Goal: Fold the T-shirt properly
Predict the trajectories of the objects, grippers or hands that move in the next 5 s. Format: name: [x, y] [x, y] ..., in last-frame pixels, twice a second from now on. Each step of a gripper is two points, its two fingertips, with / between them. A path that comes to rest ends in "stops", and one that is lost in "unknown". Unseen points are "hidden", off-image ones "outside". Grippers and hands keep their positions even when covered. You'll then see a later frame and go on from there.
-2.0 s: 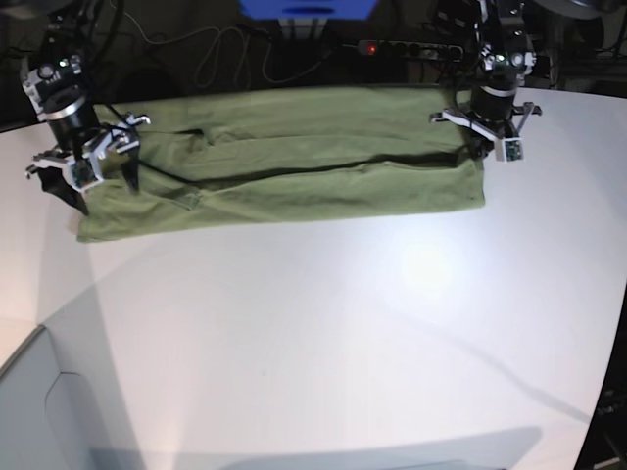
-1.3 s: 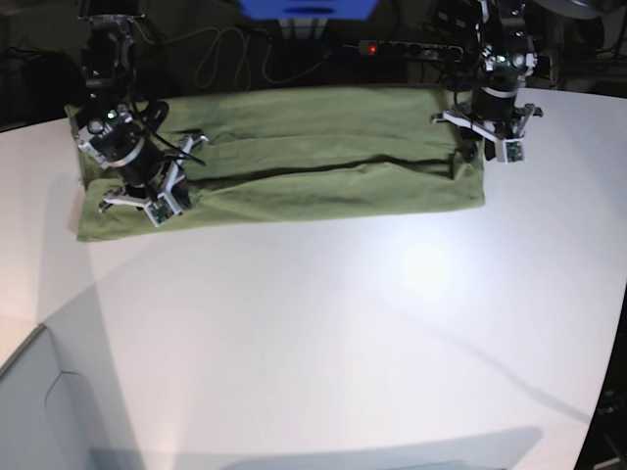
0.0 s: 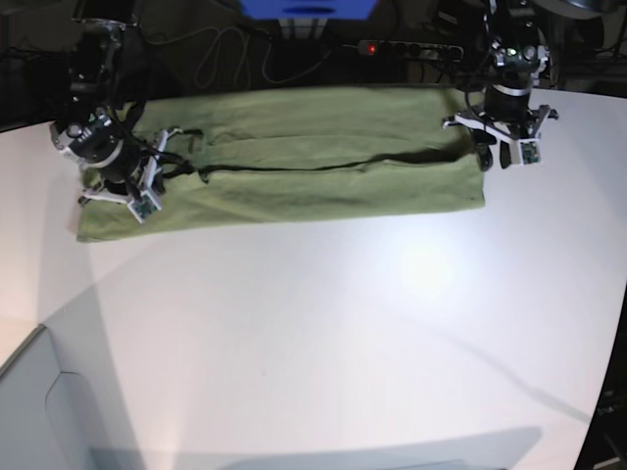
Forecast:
green T-shirt: [280, 159] [280, 159] [280, 159] [280, 159] [280, 160] [280, 160] [280, 162] [257, 163] [229, 164] [220, 163] [215, 164]
robot's left gripper: [518, 164]/[501, 166] [519, 165]/[501, 167] [525, 162]/[493, 166] [513, 143]/[484, 150] [512, 138]/[483, 145] [502, 143]/[487, 147] [497, 154]/[494, 154] [402, 179]/[399, 178] [306, 171]/[303, 170] [271, 185]/[268, 184] [249, 180]/[246, 179]
robot's right gripper: [154, 202]/[149, 205] [155, 175]/[151, 179] [123, 172]/[119, 175] [137, 161]/[133, 164] stops

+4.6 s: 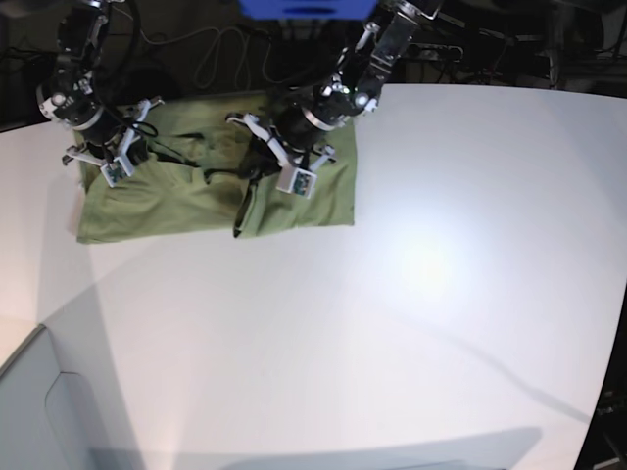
green T-shirt: [218, 164] [214, 164] [212, 164] [212, 164] [212, 164] [212, 164] [214, 165] [216, 165] [237, 170] [264, 166] [274, 164]
robot's left gripper: [265, 183]/[262, 182] [249, 183]/[246, 182] [242, 185]/[239, 184] [260, 204]/[226, 188] [451, 204]/[418, 206] [491, 194]/[463, 203] [491, 193]/[463, 202] [481, 187]/[453, 196] [415, 187]/[387, 191] [395, 194]/[366, 196] [394, 192]/[366, 194]
robot's right gripper: [136, 164]/[131, 166] [136, 164]/[131, 166] [136, 164]/[131, 166] [136, 163]/[131, 165] [128, 178]/[95, 194] [103, 189]/[61, 193] [110, 181]/[72, 182] [108, 189]/[105, 189] [129, 211]/[127, 212] [223, 196]/[220, 198] [295, 182]/[293, 184]

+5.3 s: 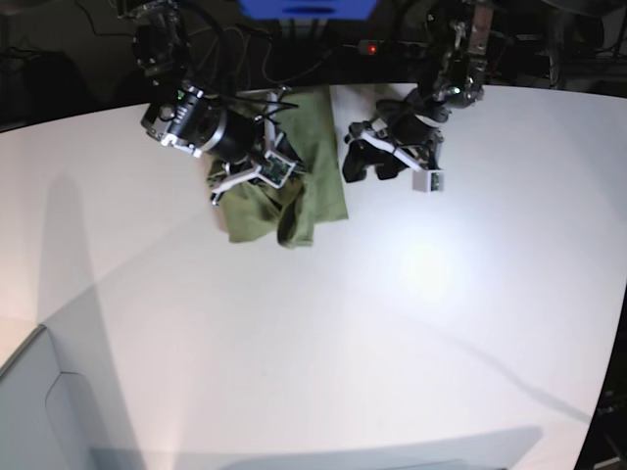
robot's left gripper: [400, 181]/[371, 183] [491, 156]/[464, 164] [488, 155]/[461, 163] [488, 156]/[460, 165] [489, 157]/[462, 165] [488, 161]/[461, 170] [488, 162]/[461, 170] [490, 161]/[462, 170] [491, 166]/[463, 175] [485, 174]/[457, 183] [406, 184]/[375, 186]
robot's right gripper: [294, 179]/[292, 181] [279, 187]/[277, 190] [285, 182]/[283, 185] [308, 153]/[287, 188] [253, 186]/[218, 222] [242, 172]/[209, 205] [240, 169]/[239, 170] [295, 124]/[294, 126] [319, 88]/[296, 133] [265, 173]/[227, 208] [242, 211]/[241, 212]

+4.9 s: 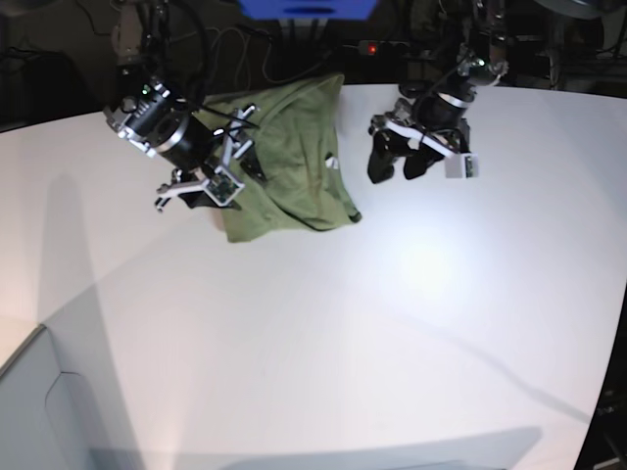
green T-shirt: [276, 159] [276, 159] [276, 158] [275, 158] [274, 158] [274, 158] [274, 158] [273, 161] [270, 174] [252, 192] [221, 185]
robot's left gripper: [426, 177]/[396, 181] [352, 210]/[320, 205] [348, 190]/[318, 188] [350, 189]/[321, 188] [348, 194]/[318, 191] [395, 176]/[359, 179] [370, 163]/[335, 166] [357, 161]/[343, 162] [347, 189]/[345, 189] [302, 251]/[300, 250] [228, 246]/[228, 243]
robot's right gripper: [255, 192]/[232, 212] [241, 219]/[240, 220] [242, 236]/[241, 236] [234, 223]/[233, 223] [180, 250]/[179, 250] [183, 209]/[182, 209] [184, 205]/[183, 205] [183, 204]/[182, 205] [177, 204]/[176, 205] [85, 192]/[84, 192] [73, 161]/[72, 161]

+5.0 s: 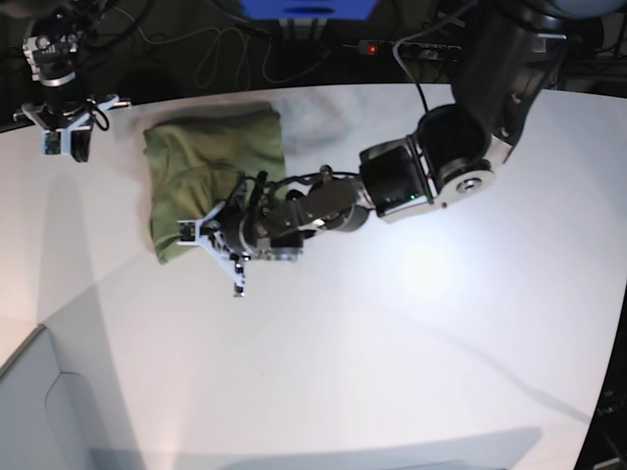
green T-shirt: [218, 184] [218, 186] [220, 180] [219, 178] [216, 175] stops
robot's left gripper: [226, 247]/[226, 244] [223, 262]/[224, 244] [228, 329]/[221, 305] [476, 270]/[454, 264] [524, 208]/[503, 208] [541, 175]/[520, 176] [531, 122]/[511, 125] [517, 102]/[498, 106] [498, 40]/[498, 40] [441, 14]/[441, 14] [419, 21]/[419, 21]
robot's right gripper: [74, 161]/[73, 161] [77, 161]/[76, 161] [112, 165]/[111, 165] [148, 175]/[147, 175] [153, 148]/[152, 148] [130, 156]/[129, 156] [123, 142]/[122, 142] [130, 125]/[129, 125] [110, 74]/[109, 75] [178, 20]/[178, 21] [189, 25]/[188, 25]

